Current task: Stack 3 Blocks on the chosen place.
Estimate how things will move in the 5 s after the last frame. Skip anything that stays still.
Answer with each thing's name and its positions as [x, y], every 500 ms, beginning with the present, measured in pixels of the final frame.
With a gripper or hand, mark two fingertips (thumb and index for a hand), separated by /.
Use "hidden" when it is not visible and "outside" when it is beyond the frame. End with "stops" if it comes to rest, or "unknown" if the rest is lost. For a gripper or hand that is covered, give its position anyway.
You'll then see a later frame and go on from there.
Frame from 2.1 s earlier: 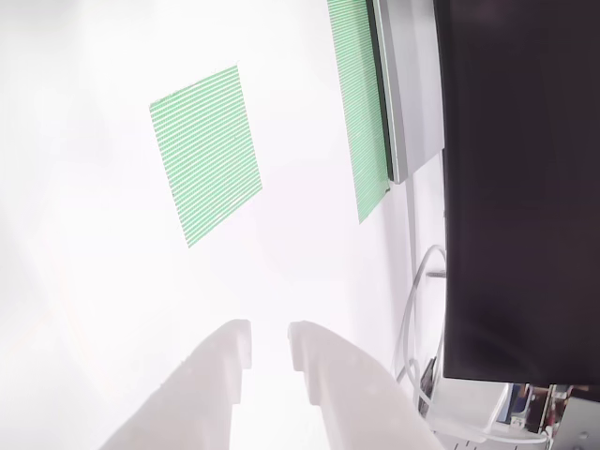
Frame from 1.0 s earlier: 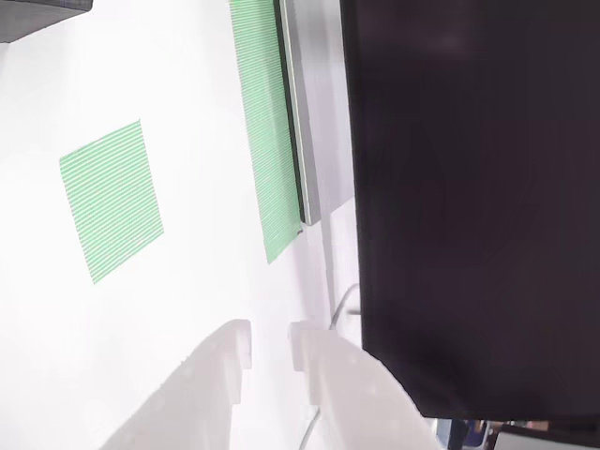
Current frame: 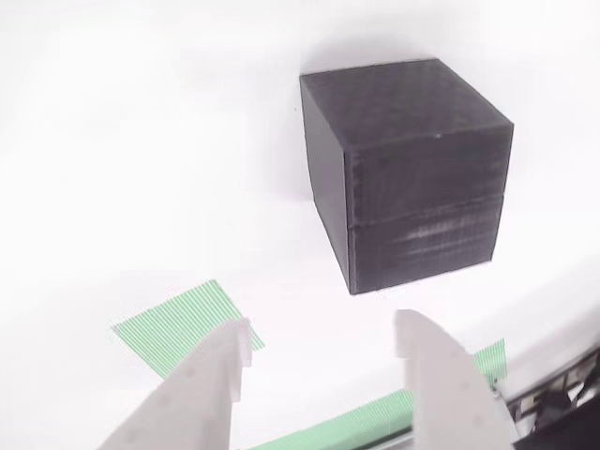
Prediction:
black cube with seam: [403, 172] [406, 245] [383, 275] [364, 291] [363, 294] [363, 294] [363, 294] [363, 294] [367, 289] [378, 276] [421, 251]
white gripper: [245, 320]/[399, 311] [246, 319]/[508, 317] [246, 319]/[508, 317] [236, 318]/[492, 316] [236, 318]/[491, 316] [236, 318]/[491, 316] [236, 318]/[491, 316] [236, 318]/[491, 316] [239, 318]/[496, 316] [246, 320]/[507, 317] [246, 320]/[508, 317]

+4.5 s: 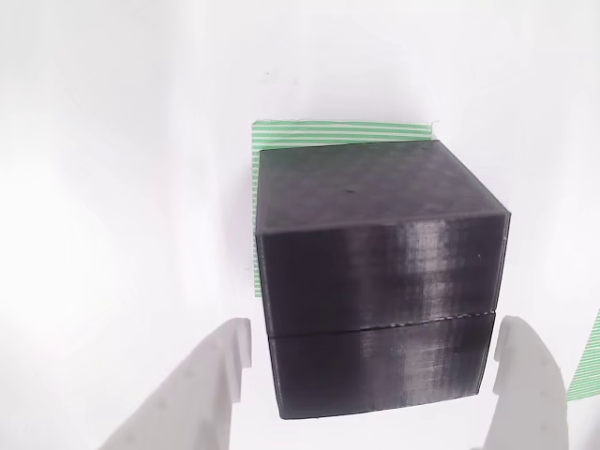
black cube with seam: [378, 276] [421, 251] [465, 227] [500, 190] [531, 145] [559, 142] [570, 164] hidden hidden hidden hidden
black cube: hidden hidden [4, 386] [30, 400] [75, 423] [88, 422] [127, 332] [289, 273] [396, 279] [368, 336] [366, 337]
black cube: hidden hidden [1, 147] [5, 171] [10, 211] [21, 210] [83, 67] [159, 6] hidden hidden [183, 17]
white gripper: [246, 320]/[507, 317] [246, 320]/[508, 317] [246, 320]/[508, 317] [246, 320]/[508, 317] [246, 320]/[508, 317] [246, 320]/[508, 317] [246, 319]/[508, 317] [246, 319]/[515, 317] [246, 319]/[531, 319] [234, 318]/[506, 317] [234, 317]/[500, 316]

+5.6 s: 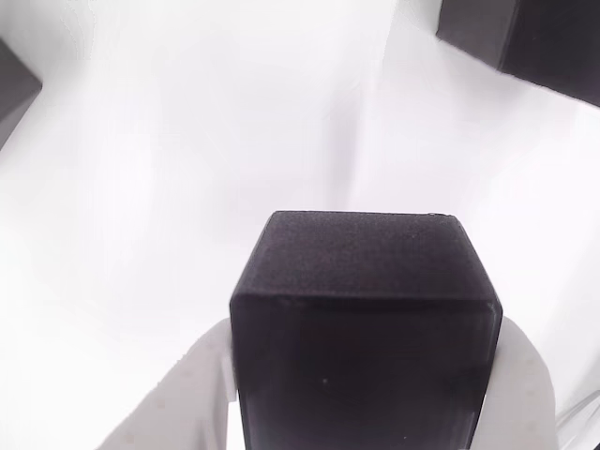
black cube with seam: [531, 26] [429, 145] [344, 239] [331, 235] [337, 233] [337, 248] [321, 260] [302, 264] [302, 206] [338, 137] [247, 40]
black cube: [366, 338] [366, 338] [366, 338] [365, 336] [367, 336] [381, 343] [384, 351] [376, 354] [375, 277] [419, 197] [336, 68]
black cube: [7, 89] [5, 265] [3, 404] [2, 400] [2, 404] hidden hidden hidden hidden hidden hidden
white gripper: [234, 317]/[500, 316] [234, 317]/[500, 316] [234, 317]/[500, 316] [234, 318]/[500, 316] [237, 319]/[503, 317] [242, 320]/[527, 319] [245, 319]/[546, 322] [245, 319]/[552, 324] [246, 319]/[536, 322] [246, 320]/[431, 315] [246, 320]/[293, 322]

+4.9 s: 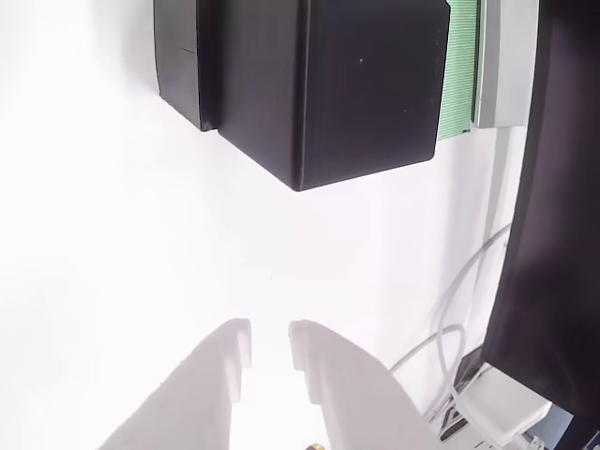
black cube with seam: [244, 45] [113, 79] [18, 84] [14, 52] hidden hidden [1, 26] [2, 3] hidden hidden hidden
black cube: [333, 75] [155, 60] [22, 42] [7, 21] hidden hidden hidden hidden hidden hidden hidden
black cube: hidden hidden hidden [245, 432] [266, 389] [268, 384] [351, 375] [389, 359] [410, 346] [377, 341] [363, 339]
white gripper: [246, 320]/[293, 322] [246, 321]/[293, 323] [246, 322]/[293, 323] [246, 321]/[293, 323] [247, 320]/[329, 320] [246, 320]/[491, 317] [245, 320]/[563, 329] [245, 319]/[592, 334] [246, 320]/[578, 331] [244, 320]/[515, 319] [237, 320]/[492, 318]

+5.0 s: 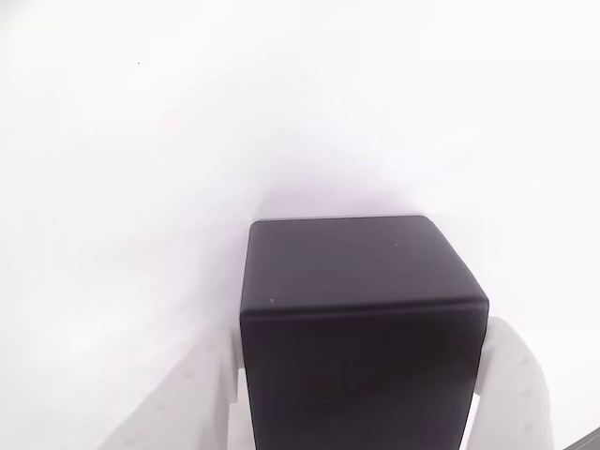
black cube with seam: hidden [14, 45] [111, 229] [208, 413] hidden hidden hidden hidden hidden hidden hidden
black cube: hidden hidden hidden [206, 361] [258, 442] hidden hidden hidden [262, 442] [270, 434] [275, 435]
white gripper: [237, 320]/[492, 318] [237, 320]/[492, 318] [237, 320]/[492, 318] [237, 320]/[492, 318] [237, 320]/[492, 318] [238, 320]/[493, 318] [238, 320]/[493, 318] [238, 320]/[493, 318] [238, 320]/[493, 318] [240, 320]/[507, 320] [245, 321]/[541, 324]

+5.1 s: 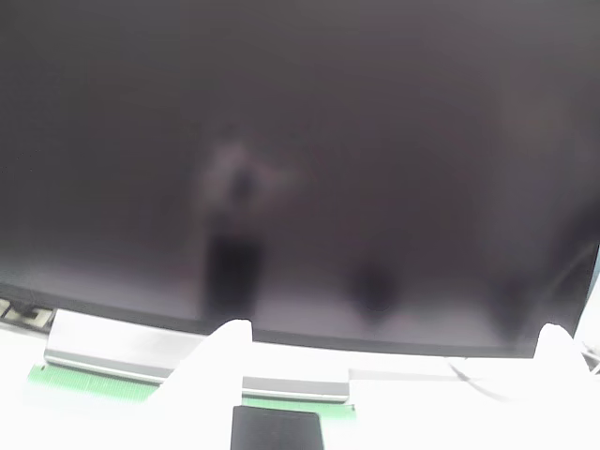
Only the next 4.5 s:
black cube: [277, 435] [107, 443] [6, 441] hidden hidden hidden hidden hidden hidden hidden
black cube: hidden hidden hidden hidden [441, 362] [381, 244] [284, 140] [94, 191] [88, 99] [176, 68]
white gripper: [246, 322]/[547, 325] [246, 322]/[544, 325] [246, 322]/[531, 322] [246, 322]/[520, 321] stops
hand on the left: outside outside outside outside outside outside outside [372, 201]/[358, 210] [317, 204]/[307, 208] [384, 203]/[377, 204]
hand on the right: outside outside outside outside outside outside outside [426, 288]/[425, 253] [369, 282]/[370, 251] [439, 282]/[441, 253]

